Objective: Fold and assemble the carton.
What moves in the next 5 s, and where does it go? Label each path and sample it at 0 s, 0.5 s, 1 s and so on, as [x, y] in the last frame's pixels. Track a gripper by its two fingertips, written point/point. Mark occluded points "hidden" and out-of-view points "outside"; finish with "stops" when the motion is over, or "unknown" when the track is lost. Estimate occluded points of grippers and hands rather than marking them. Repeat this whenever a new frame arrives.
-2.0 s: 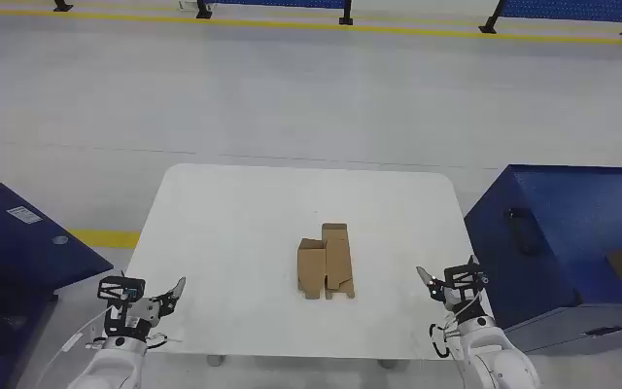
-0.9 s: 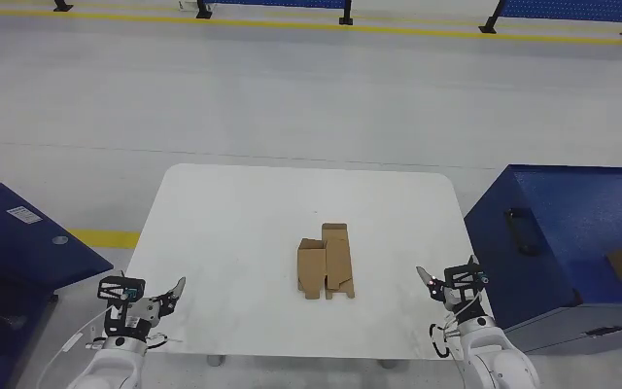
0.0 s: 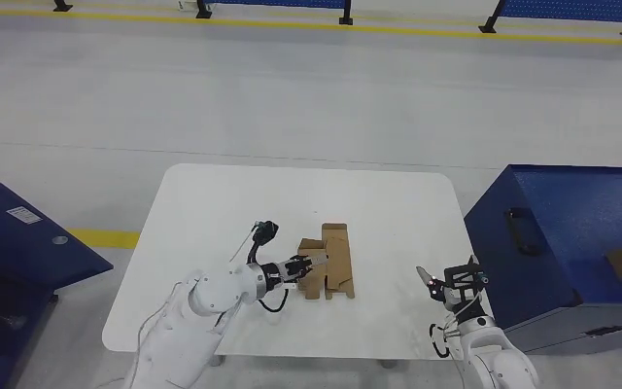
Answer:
brown cardboard carton: [327, 264] [327, 264] [329, 265] [338, 263] [343, 269] [340, 280] [345, 288] [347, 298] [350, 301] stops
robot's left gripper: [297, 268]/[328, 254] [295, 266]/[330, 258] [305, 267]/[325, 261] [327, 258]/[327, 258] [327, 267]/[328, 267] [322, 277]/[322, 277] [327, 284]/[328, 284] [327, 298]/[328, 298] [307, 292]/[317, 290] [259, 286]/[275, 273] [259, 286]/[275, 273]
robot's right gripper: [415, 268]/[471, 257] [415, 268]/[471, 257] [415, 268]/[471, 257] [415, 268]/[471, 257] [415, 264]/[468, 254] [406, 266]/[407, 271] [385, 287]/[369, 295] [364, 294]/[362, 295] [368, 292]/[368, 292] stops

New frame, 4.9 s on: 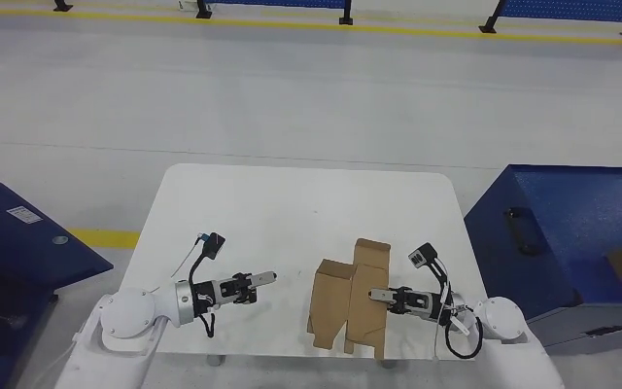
brown cardboard carton: [351, 301] [351, 301] [377, 288] [345, 277] [338, 261] [364, 225] [395, 185] [375, 193] [328, 238] [396, 194] [373, 230]
robot's right gripper: [368, 292]/[368, 292] [368, 291]/[368, 291] [411, 278]/[410, 278] [363, 274]/[363, 273] [362, 264]/[361, 263] [364, 265]/[364, 266] [372, 217]/[372, 218] [400, 186]/[399, 187] [344, 245]/[344, 245] [378, 207]/[378, 206] [392, 233]/[393, 232]

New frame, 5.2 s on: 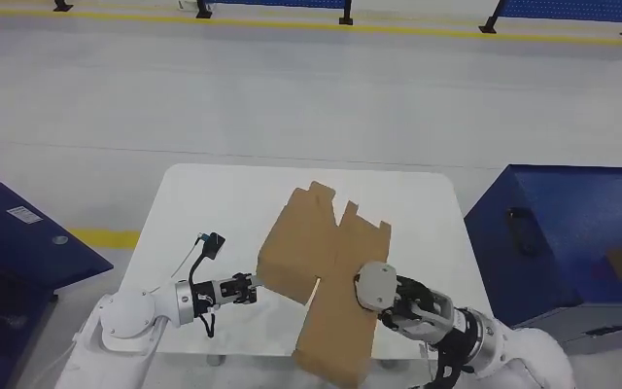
brown cardboard carton: [326, 277] [352, 251] [362, 233] [348, 229] [343, 226] [370, 228] [379, 227] [372, 253] [335, 275] [308, 290] [305, 295]
robot's left gripper: [259, 286]/[275, 273] [259, 286]/[275, 273] [259, 286]/[275, 273] [259, 286]/[275, 273] [259, 286]/[275, 273] [259, 286]/[275, 273] [259, 286]/[275, 273] [259, 286]/[275, 273] [277, 275]/[270, 261] [285, 280]/[280, 272] [282, 281]/[282, 281]
robot's right gripper: [351, 278]/[352, 277] [340, 285]/[341, 285] [397, 221]/[397, 220] [353, 245]/[353, 244] [379, 206]/[378, 206] [386, 223]/[385, 224] [398, 232]/[398, 233] [396, 244]/[396, 244] [351, 266]/[351, 266] [327, 280]/[327, 280] [344, 257]/[343, 270]

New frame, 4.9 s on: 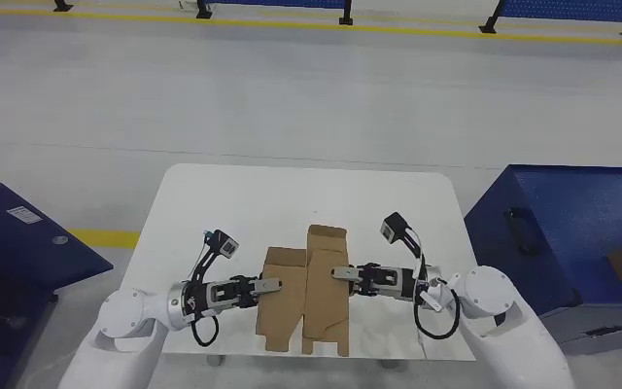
brown cardboard carton: [304, 292] [307, 309] [308, 307] [345, 254] [346, 247] [334, 251] [331, 254] [327, 266] [323, 266] [323, 266] [327, 273]
robot's left gripper: [283, 282]/[283, 281] [285, 298]/[285, 298] [286, 296]/[286, 296] [264, 268]/[255, 265] [256, 239]/[285, 270] [279, 248]/[318, 295] [298, 274]/[328, 334] [316, 291]/[344, 361] [313, 288]/[341, 356] [311, 286]/[339, 353] [310, 283]/[338, 348]
robot's right gripper: [332, 269]/[333, 275] [356, 243]/[347, 268] [334, 253]/[334, 255] [375, 208]/[375, 208] [359, 219]/[359, 219] [349, 218]/[350, 218] [347, 218]/[347, 218] [325, 238]/[325, 238] [319, 245]/[319, 245] stops

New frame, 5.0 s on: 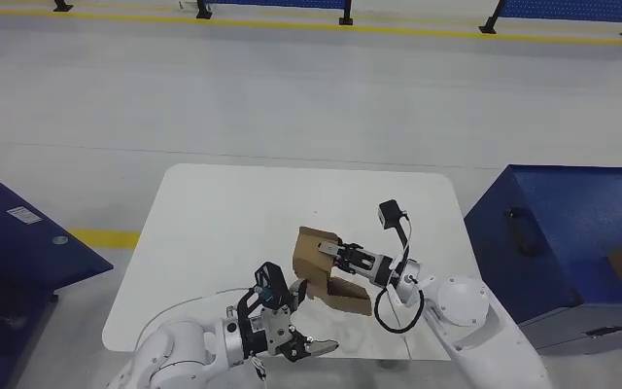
brown cardboard carton: [327, 273] [329, 255] [339, 240] [345, 234] [324, 247] [322, 246] [319, 247] [314, 250] [312, 251] [312, 250] [306, 242]
robot's left gripper: [310, 283]/[338, 348] [292, 269]/[323, 330] [276, 249]/[313, 307] [241, 240]/[305, 291] [246, 232]/[315, 276] [266, 232]/[319, 266] [272, 235]/[319, 265] [269, 232]/[318, 263] [280, 236]/[298, 247] [285, 240]/[286, 240] [285, 242]/[286, 243]
robot's right gripper: [318, 242]/[318, 242] [350, 209]/[350, 210] [360, 203]/[360, 204] [360, 201]/[359, 202] [341, 212]/[341, 213] [336, 218]/[336, 219] [337, 217]/[337, 217] [329, 221]/[329, 222] [329, 222]/[328, 222] [333, 215]/[327, 224] [400, 177]/[356, 221]

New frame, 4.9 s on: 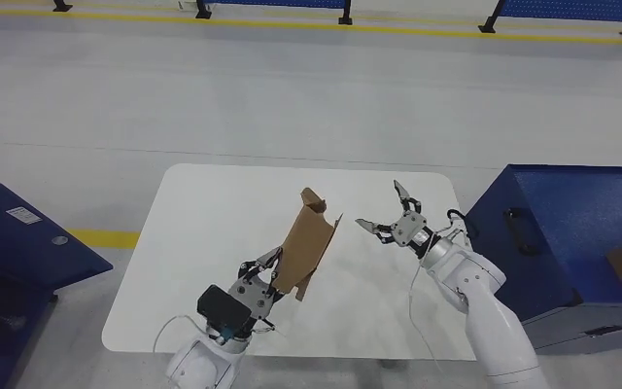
brown cardboard carton: [306, 244] [306, 233] [308, 215] [315, 220] [324, 234] [333, 243] [343, 251] [353, 258] [358, 257] [359, 249] [361, 241]
robot's left gripper: [284, 242]/[285, 242] [285, 238]/[285, 238] [279, 196]/[279, 196] [284, 204]/[285, 204] [294, 225]/[294, 224] [303, 248]/[303, 248] [315, 256]/[315, 256] [322, 266]/[322, 266] [326, 270]/[326, 269] [325, 272]/[326, 271] [285, 261]/[279, 207]
robot's right gripper: [399, 177]/[357, 219] [400, 177]/[356, 221] [400, 177]/[356, 221] [419, 165]/[371, 210] [431, 161]/[381, 209] [438, 179]/[394, 226] [409, 201]/[371, 256] [394, 198]/[369, 236] [372, 216]/[357, 248] [360, 237]/[359, 237] [370, 220]/[370, 221]

